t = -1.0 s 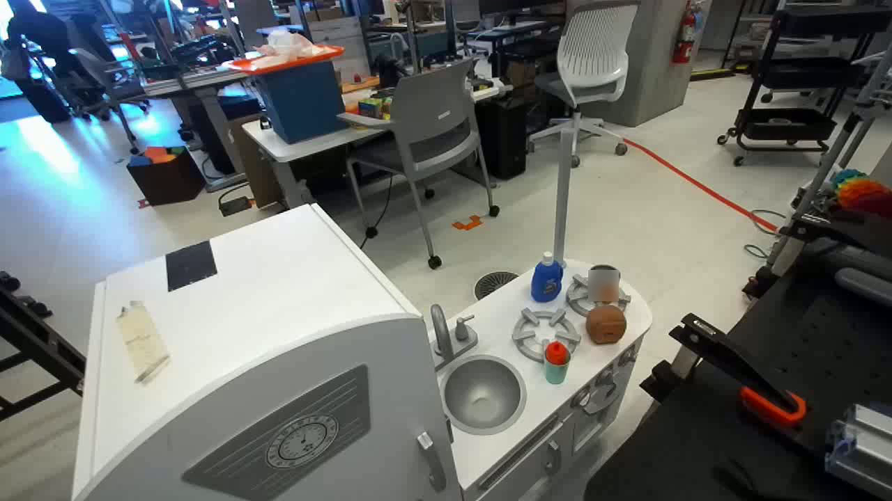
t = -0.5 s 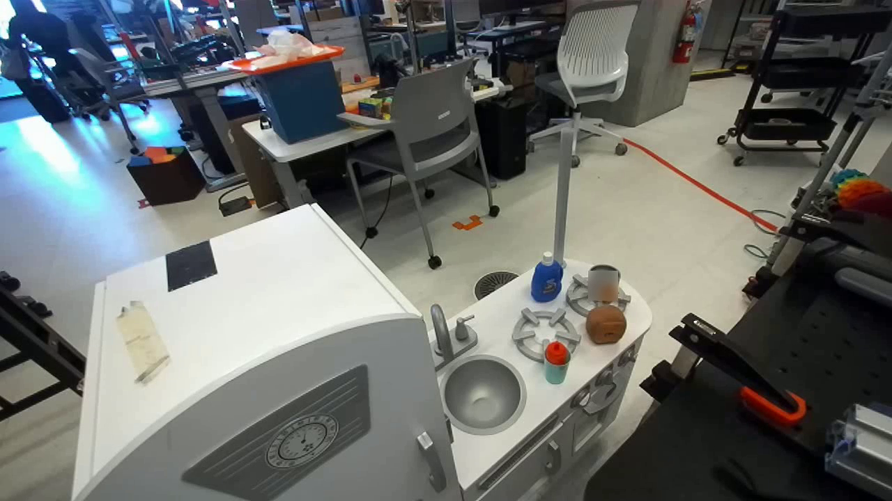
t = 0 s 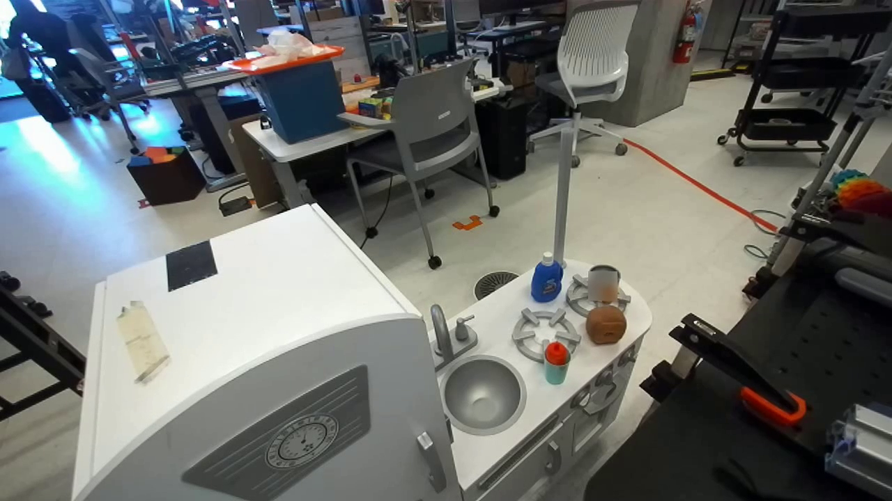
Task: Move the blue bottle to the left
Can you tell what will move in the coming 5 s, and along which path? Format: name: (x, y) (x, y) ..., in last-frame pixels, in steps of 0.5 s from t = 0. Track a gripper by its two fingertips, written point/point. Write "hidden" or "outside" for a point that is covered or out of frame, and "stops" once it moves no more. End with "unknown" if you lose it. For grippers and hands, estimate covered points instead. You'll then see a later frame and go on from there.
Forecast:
blue bottle: (546, 278) (546, 278) (546, 278) (546, 278) (546, 278) (546, 278) (551, 278) (543, 281) (527, 286) (511, 290) (501, 291)
gripper: outside (577, 125)/(524, 126) (560, 197)/(513, 202) (556, 232)/(515, 237) (557, 253)/(519, 257) (559, 255)/(527, 258) (558, 258)/(547, 259) (535, 261)/(524, 262) (493, 272)/(482, 274) (511, 270)/(501, 273) (506, 270)/(495, 273)

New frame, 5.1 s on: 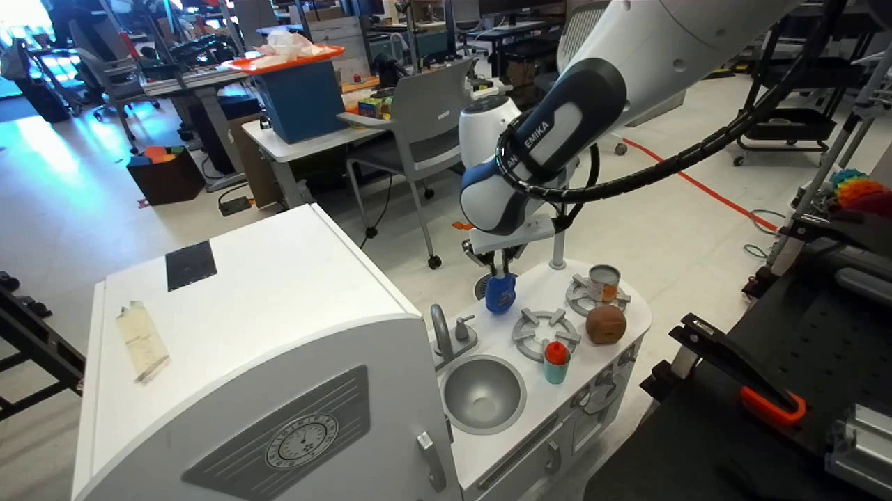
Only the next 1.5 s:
gripper: (505, 270)/(495, 273) (508, 276)/(497, 278) (514, 274)/(487, 280) (538, 269)/(498, 283)

